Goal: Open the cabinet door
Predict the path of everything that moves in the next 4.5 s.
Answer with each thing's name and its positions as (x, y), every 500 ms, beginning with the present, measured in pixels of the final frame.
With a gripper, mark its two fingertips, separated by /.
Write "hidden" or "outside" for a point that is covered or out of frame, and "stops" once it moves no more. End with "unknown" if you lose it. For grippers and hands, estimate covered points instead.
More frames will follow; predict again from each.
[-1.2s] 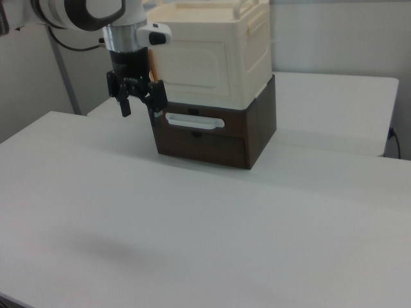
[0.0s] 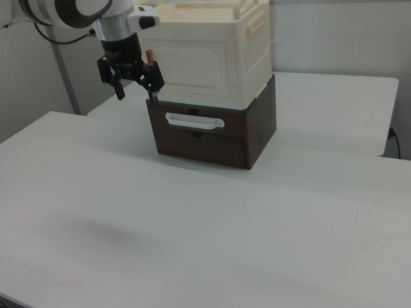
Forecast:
cream cabinet door with orange handle: (189, 67) (189, 67) (189, 67) (189, 67) (188, 67) (185, 70) (182, 73) (184, 78) (187, 85) (192, 87)
gripper: (154, 104)/(124, 99) (164, 77)/(137, 75) (164, 62)/(139, 60) (159, 60)/(139, 58) (152, 59)/(147, 59) (151, 59)/(148, 59) (140, 72)/(135, 71) (149, 100)/(125, 95) (143, 112)/(113, 107) (154, 120)/(123, 114)

